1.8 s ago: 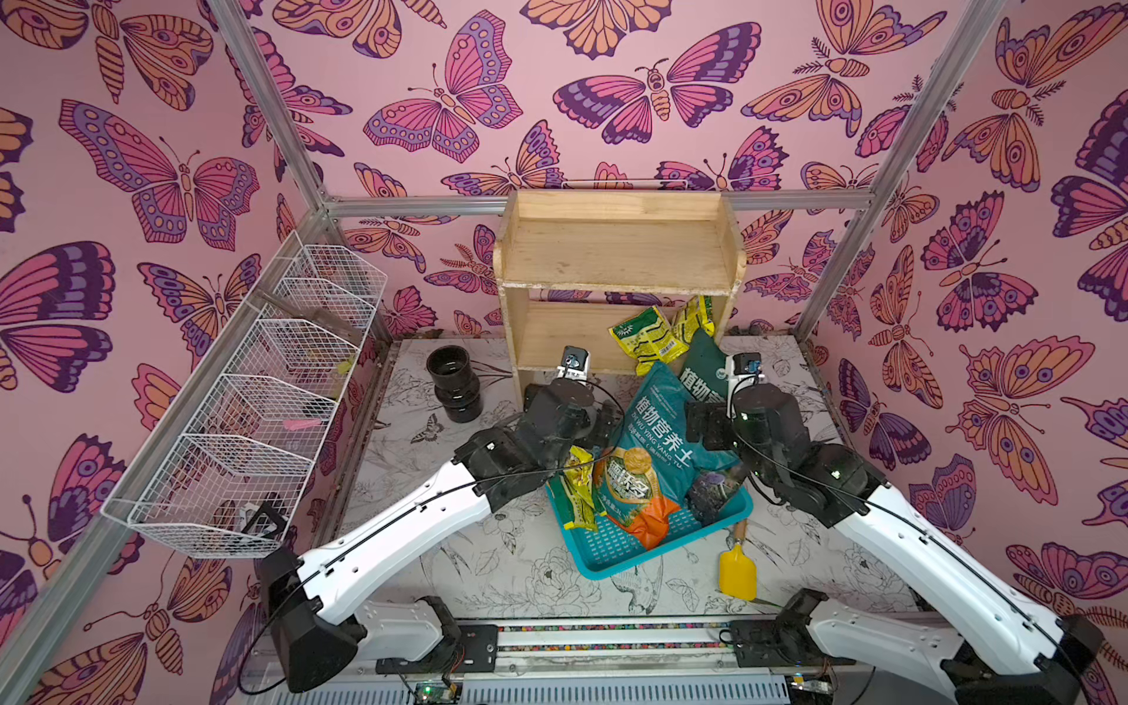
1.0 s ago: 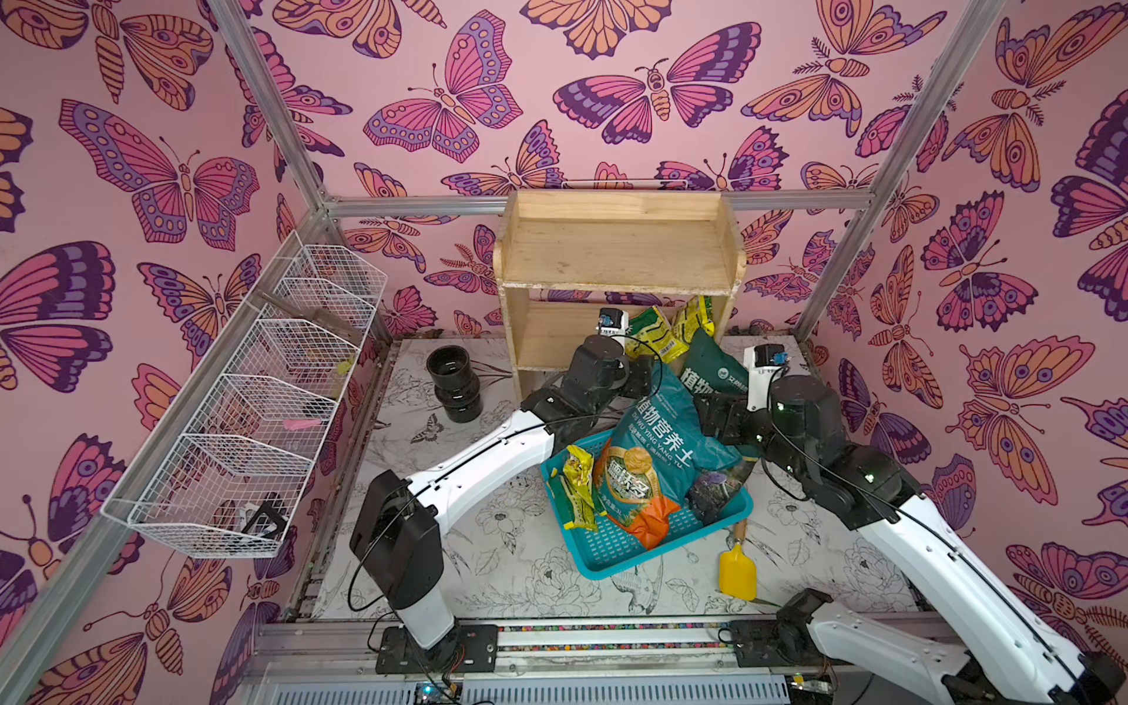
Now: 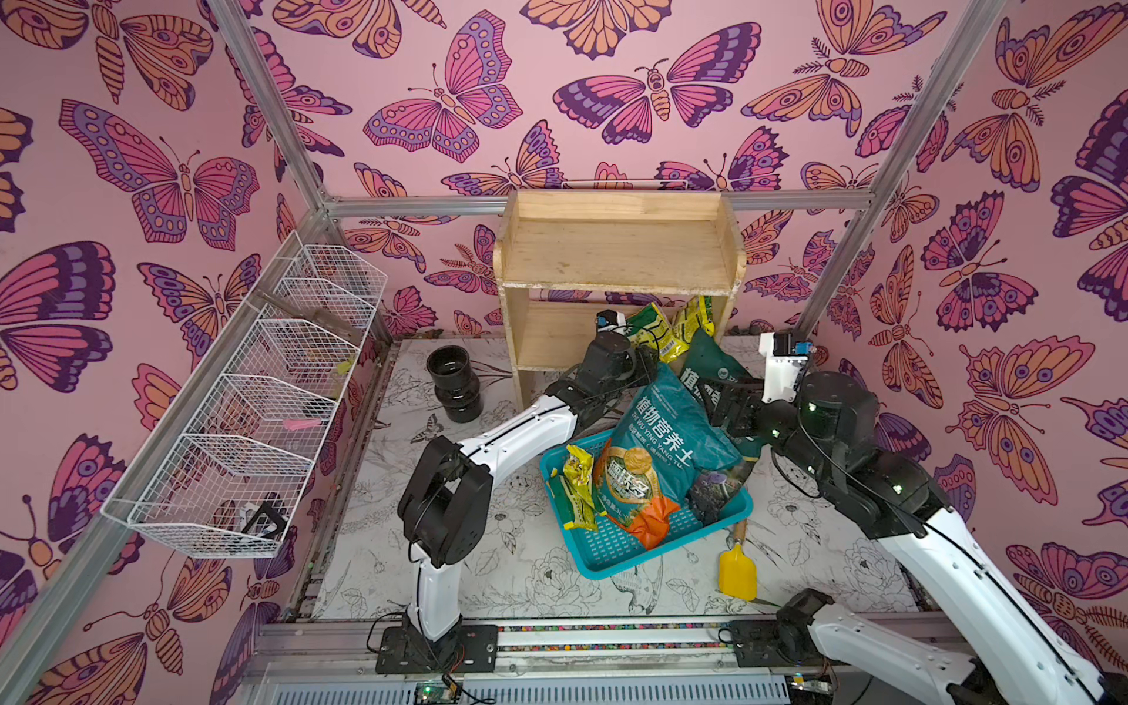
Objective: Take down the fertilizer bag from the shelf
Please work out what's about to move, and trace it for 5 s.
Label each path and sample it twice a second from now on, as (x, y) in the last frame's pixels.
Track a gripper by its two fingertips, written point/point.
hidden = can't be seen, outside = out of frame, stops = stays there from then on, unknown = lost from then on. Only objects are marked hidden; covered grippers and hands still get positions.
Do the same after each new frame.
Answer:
yellow and green fertilizer bag: (652, 335) (649, 337) (654, 337) (656, 337) (615, 355) (602, 370) (600, 370) (604, 370) (631, 388) (640, 475) (637, 521)
robot's left gripper: (637, 358)/(658, 353) (623, 359)/(653, 352) (635, 357)/(659, 351) (647, 357)/(649, 356) (610, 362)/(613, 362) (596, 376)/(598, 375) (596, 374)/(598, 373) (595, 377)/(601, 375) (539, 368)/(581, 356) (505, 370)/(549, 354) (505, 373)/(549, 358)
robot's right gripper: (699, 381)/(738, 381) (697, 380)/(736, 380) (699, 381)/(739, 381) (702, 383)/(742, 384) (669, 388)/(707, 388) (627, 363)/(655, 374) (603, 363)/(627, 378) (608, 367)/(609, 368) (624, 375)/(626, 376) (639, 467)/(641, 466) (620, 497)/(622, 496)

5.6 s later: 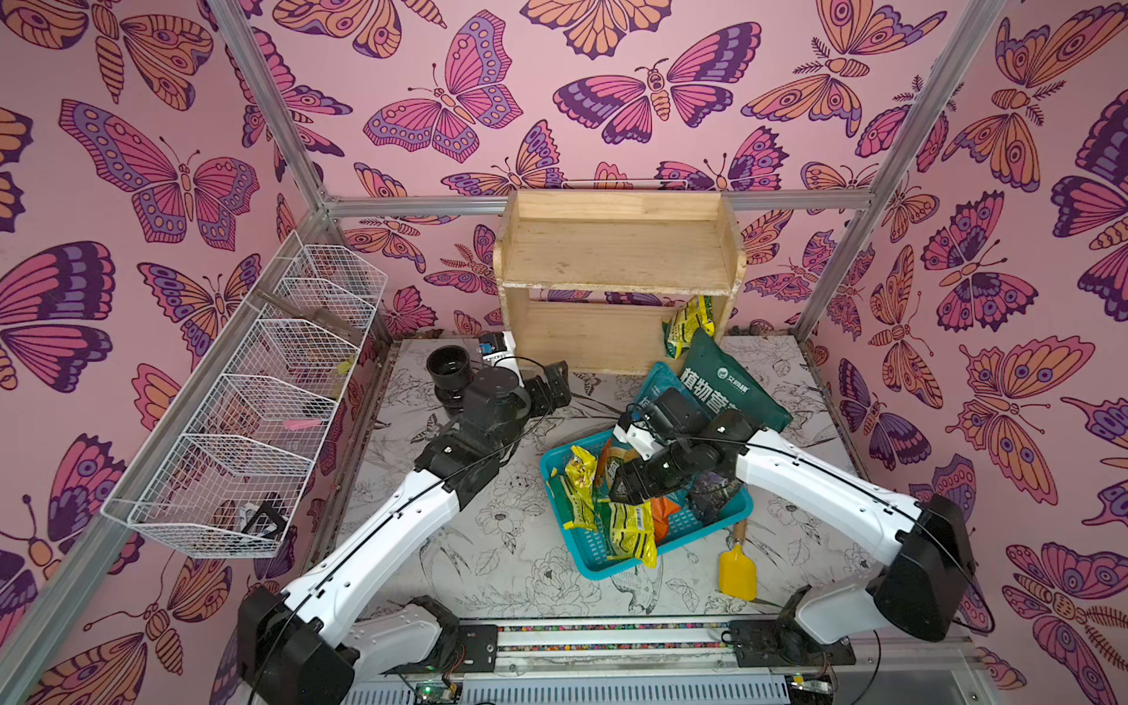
robot's left gripper: (520, 375)/(565, 364) (589, 366)/(634, 372) (659, 335)/(678, 335) (693, 322)/(715, 322) (704, 323)/(721, 324) (699, 331)/(716, 328) (693, 333)/(709, 330) (690, 337)/(692, 336) (662, 343)/(688, 336) (667, 328)/(691, 320) (676, 332)/(677, 332)
robot's right gripper: (611, 498)/(638, 489) (705, 389)/(753, 389) (756, 381)/(805, 392) (750, 385)/(797, 396) (752, 384)/(799, 395) (745, 382)/(790, 393) (744, 381)/(789, 392) (740, 384)/(783, 393) (733, 384)/(775, 393) stops

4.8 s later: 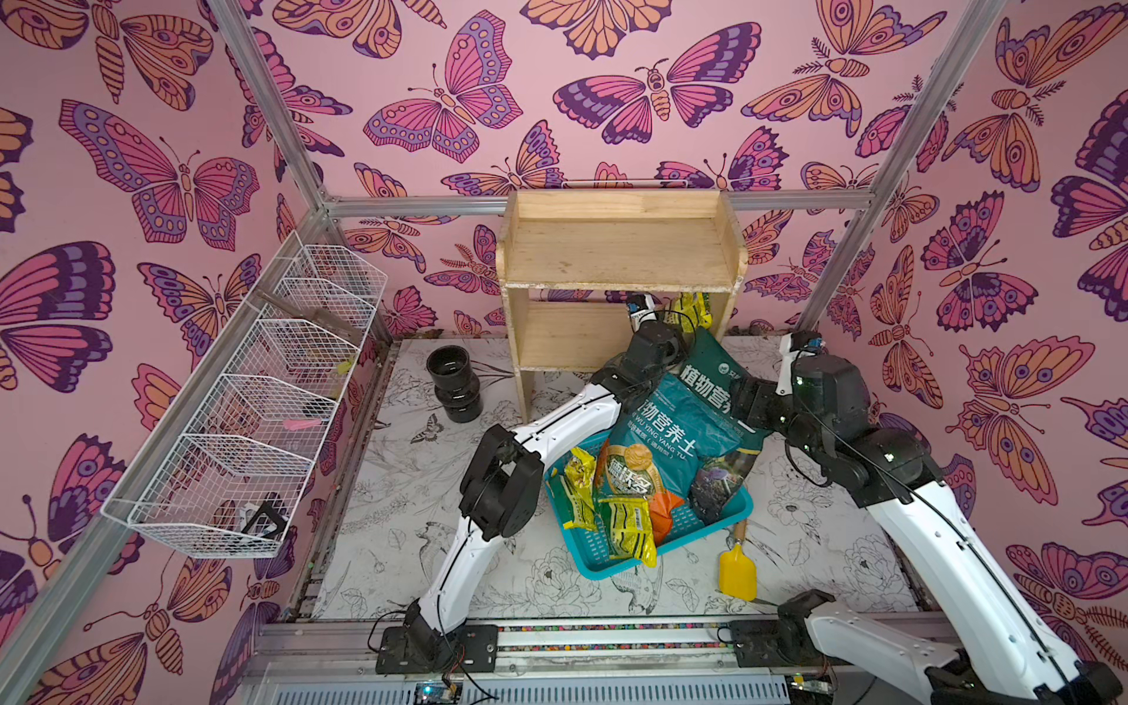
yellow and green fertilizer bag: (689, 323) (689, 323) (689, 323) (692, 321) (693, 321) (689, 323) (675, 330) (660, 334) (652, 335) (647, 335) (641, 337)
robot's left gripper: (671, 332)/(681, 328) (673, 335)/(674, 335) (642, 343)/(678, 356) (651, 331)/(683, 348) (664, 334)/(685, 345) (672, 337)/(673, 338) (649, 357)/(650, 358) (632, 363)/(634, 363) (629, 364)/(631, 364) (623, 363)/(633, 366) (559, 358)/(606, 362)
robot's right gripper: (731, 385)/(772, 393) (730, 384)/(770, 393) (727, 383)/(767, 391) (726, 383)/(766, 391) (725, 384)/(765, 392) (724, 385)/(764, 393) (709, 387)/(745, 395) (663, 367)/(692, 380) (638, 342)/(663, 358) (642, 336)/(648, 340) (642, 336)/(647, 339)

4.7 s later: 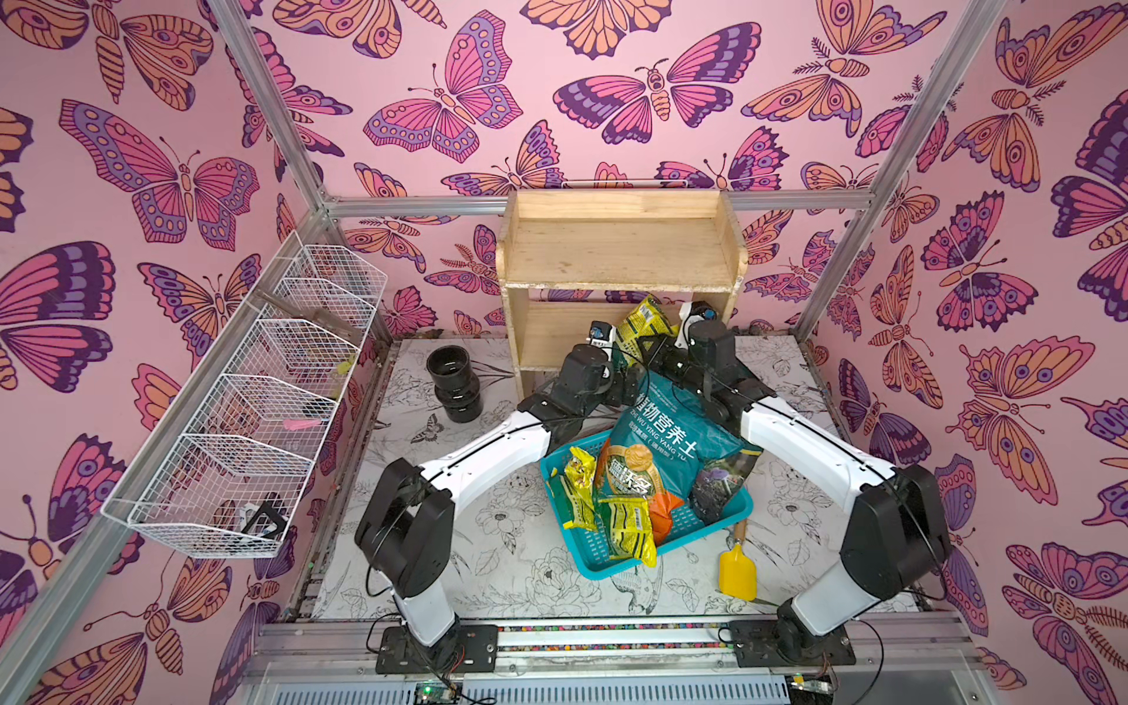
yellow and green fertilizer bag: (643, 335) (638, 346) (613, 462) (599, 493) (598, 504) (599, 513) (604, 528) stops
robot's left gripper: (593, 362)/(638, 371) (533, 364)/(581, 364) (494, 384)/(544, 378) (492, 384)/(542, 377) (489, 383)/(539, 376) (488, 383)/(539, 376) (485, 383)/(536, 376) (479, 386)/(530, 378) (452, 392)/(505, 381) (407, 416)/(459, 398) (364, 461)/(412, 439)
robot's right gripper: (639, 340)/(644, 343) (642, 343)/(647, 346) (617, 461)/(623, 459) (613, 500)/(619, 496) (610, 519)/(616, 514) (609, 528)/(615, 523) (613, 540)/(623, 530) (610, 509)/(640, 486) (696, 404)/(739, 401) (782, 370)/(833, 380) (820, 398)/(867, 415)

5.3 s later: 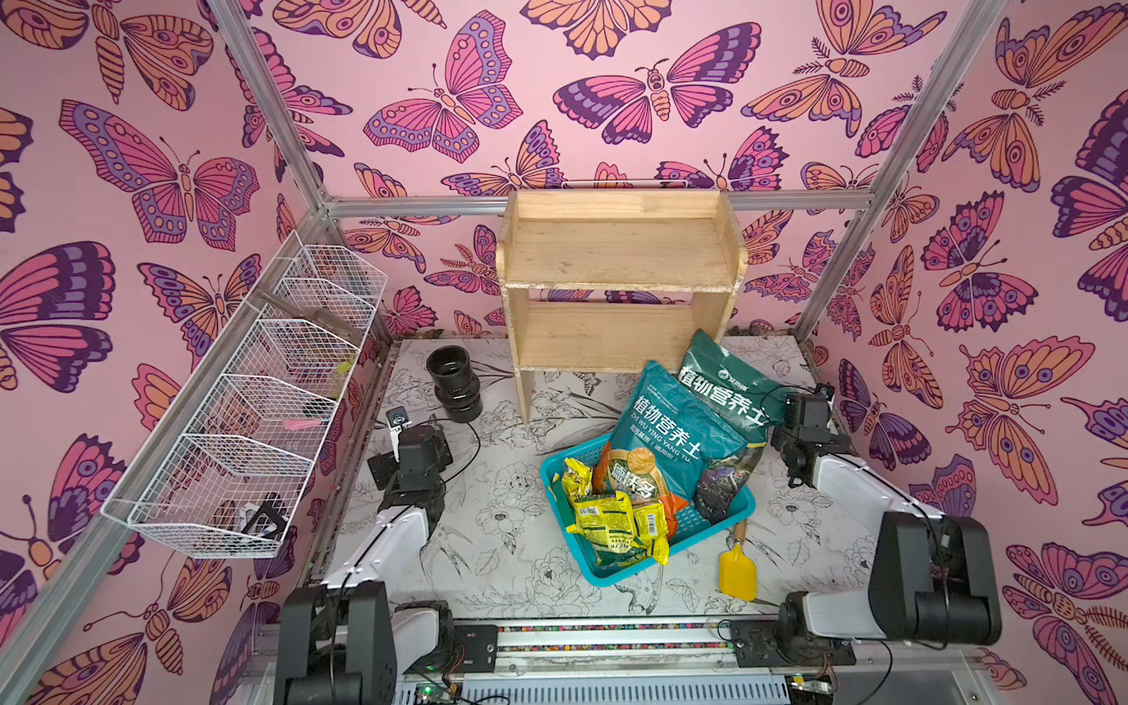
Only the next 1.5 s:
robot's left gripper: (380, 456)/(427, 438) (406, 444)/(452, 434) (407, 442)/(452, 432) (427, 451)/(471, 444)
robot's right gripper: (791, 430)/(835, 444) (757, 428)/(803, 438) stops

